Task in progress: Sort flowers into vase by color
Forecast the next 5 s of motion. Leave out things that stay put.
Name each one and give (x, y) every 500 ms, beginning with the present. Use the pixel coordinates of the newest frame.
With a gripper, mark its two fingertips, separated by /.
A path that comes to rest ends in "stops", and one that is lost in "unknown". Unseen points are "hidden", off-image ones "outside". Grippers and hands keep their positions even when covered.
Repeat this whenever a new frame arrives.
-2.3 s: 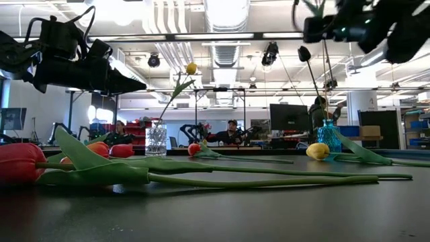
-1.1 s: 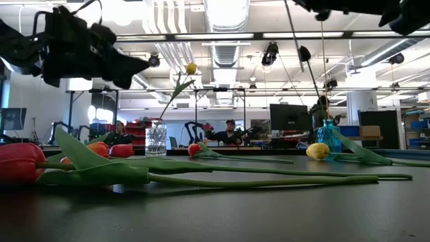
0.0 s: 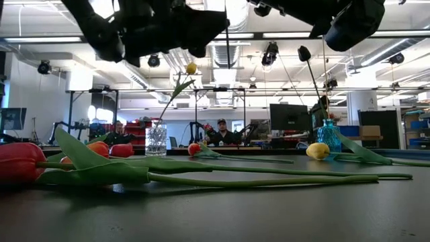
dark purple tulip with leaves: (227, 30) (227, 32) (226, 37) (226, 38) stops
left gripper: (230, 24)/(225, 22) (237, 27)/(230, 22) (235, 40)/(228, 37) (235, 42)/(230, 39) stops

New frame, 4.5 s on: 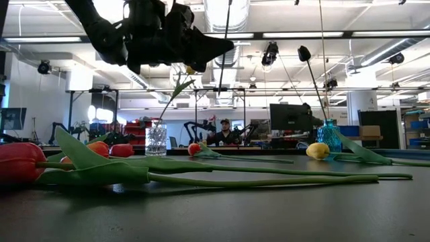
left gripper: (234, 46)/(232, 44) (234, 44)/(232, 42) (234, 44)/(232, 42) (234, 43)/(232, 41) (234, 42)/(232, 40) (234, 42)/(232, 40) (234, 41)/(232, 39) (234, 43)/(231, 40) (232, 54)/(226, 53) (217, 63)/(210, 64) (188, 54)/(183, 53)

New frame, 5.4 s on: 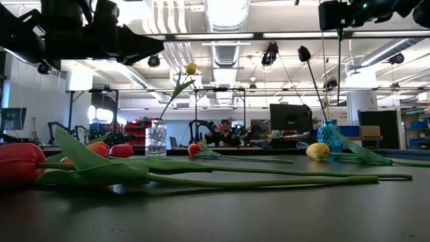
dark purple tulip with leaves: (339, 44) (335, 48) (330, 51) (326, 54) (327, 54) (328, 55) (325, 65) (326, 77) (325, 86) (326, 90) (321, 92)
right gripper: (338, 24)/(342, 24) (333, 31)/(337, 31) (328, 37)/(332, 37) (325, 42)/(329, 42) (325, 41)/(329, 41) (325, 42)/(329, 42) (321, 53)/(325, 53) (322, 64)/(327, 63) (317, 64)/(329, 62) (305, 54)/(328, 47) (302, 33)/(320, 29)

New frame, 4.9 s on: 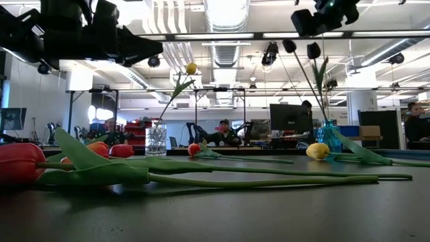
left gripper: (163, 50)/(161, 46) (163, 51)/(161, 46) (166, 63)/(163, 59) (166, 69)/(159, 62) (122, 103)/(117, 99) (105, 119)/(101, 116) (129, 105)/(125, 102) (152, 91)/(149, 88) (154, 70)/(152, 67) (153, 61)/(150, 57) (154, 61)/(151, 57)
right gripper: (302, 34)/(321, 30) (304, 30)/(316, 26) (302, 33)/(306, 32) (298, 56)/(307, 58) (286, 81)/(292, 83) (273, 96)/(277, 98) (258, 94)/(263, 97) (243, 93)/(250, 96) (217, 122)/(227, 122) (203, 148)/(216, 147) (207, 156)/(214, 155)

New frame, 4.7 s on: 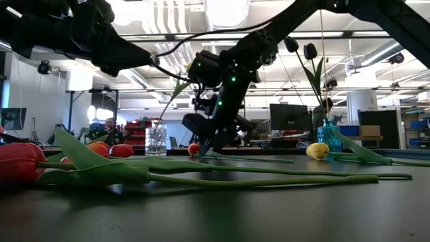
orange tulip: (232, 155) (226, 142) (211, 81) (197, 48) (200, 46) (201, 46) (201, 46) (196, 48) (189, 51) (181, 54) (161, 49)
left gripper: (153, 61)/(150, 57) (151, 55)/(148, 50) (142, 31)/(137, 23) (159, 28)/(154, 21) (187, 21)/(181, 14) (193, 13)/(188, 8) (195, 5)/(191, 2) (194, 9)/(190, 8) (190, 23)/(188, 22) (187, 36)/(185, 35) (167, 41)/(164, 39)
right gripper: (201, 156)/(216, 154) (208, 142)/(211, 141) (198, 73)/(202, 74) (183, 22)/(186, 24) (183, 4)/(187, 5) outside outside outside outside (198, 3)/(205, 9) (213, 29)/(218, 33)

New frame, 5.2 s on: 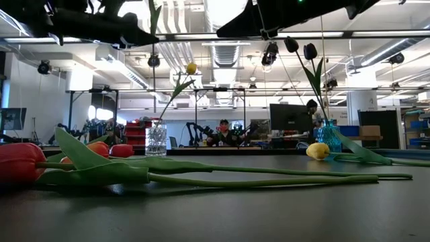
orange tulip: (154, 47) (155, 54) (155, 61) (157, 74) (158, 90) (158, 92) (160, 91) (161, 91) (161, 91) hidden hidden
left gripper: (159, 40)/(157, 39) (159, 50)/(155, 49) (159, 60)/(155, 59) (160, 71)/(155, 70) (161, 84)/(155, 83) (156, 86)/(143, 86) (150, 75)/(144, 74) (148, 67)/(146, 65) stops
right gripper: (216, 32)/(219, 36) (216, 32)/(219, 36) (216, 32)/(219, 36) (216, 32)/(219, 36) (216, 32)/(219, 36) (216, 33)/(220, 36) (219, 42)/(223, 46) (219, 68)/(225, 75) (197, 108)/(206, 113) (144, 153)/(156, 147) (101, 190)/(116, 175)

